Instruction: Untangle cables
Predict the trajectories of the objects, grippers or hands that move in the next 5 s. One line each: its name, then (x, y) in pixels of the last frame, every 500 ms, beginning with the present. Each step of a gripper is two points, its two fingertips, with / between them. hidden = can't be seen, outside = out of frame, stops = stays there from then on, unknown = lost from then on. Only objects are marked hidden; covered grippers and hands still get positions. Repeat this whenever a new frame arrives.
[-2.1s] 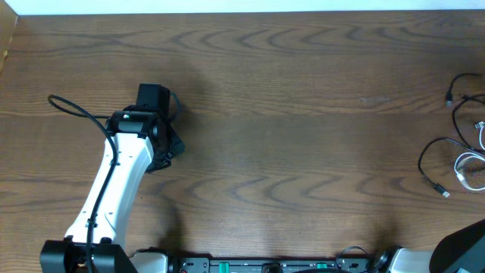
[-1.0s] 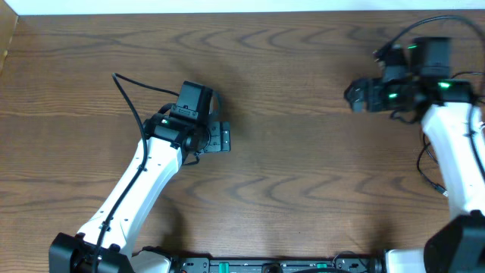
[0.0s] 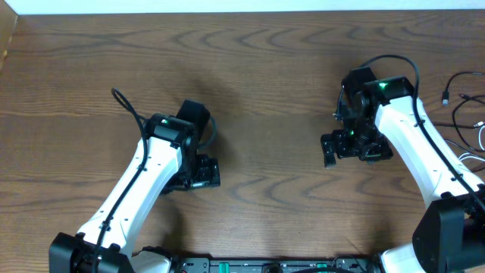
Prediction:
robot's left gripper: (174, 188)/(211, 184) (168, 185)/(206, 179) (143, 186)/(183, 179) stops
robot's right gripper: (326, 163)/(364, 160) (336, 140)/(377, 135) (361, 153)/(408, 148) (362, 182)/(408, 178) (363, 184)/(408, 179) (378, 176)/(428, 173) (378, 162)/(428, 160) (368, 146)/(416, 144) (362, 153)/(406, 151) stops

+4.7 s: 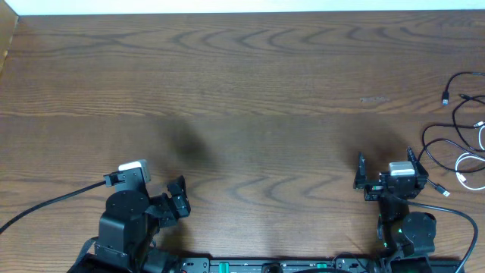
robot's left gripper: (143, 186)/(183, 179) (142, 186)/(183, 179) (141, 187)/(181, 179) (128, 191)/(163, 175) (125, 165)/(161, 154) (132, 153)/(173, 151) (137, 154)/(178, 155) stops

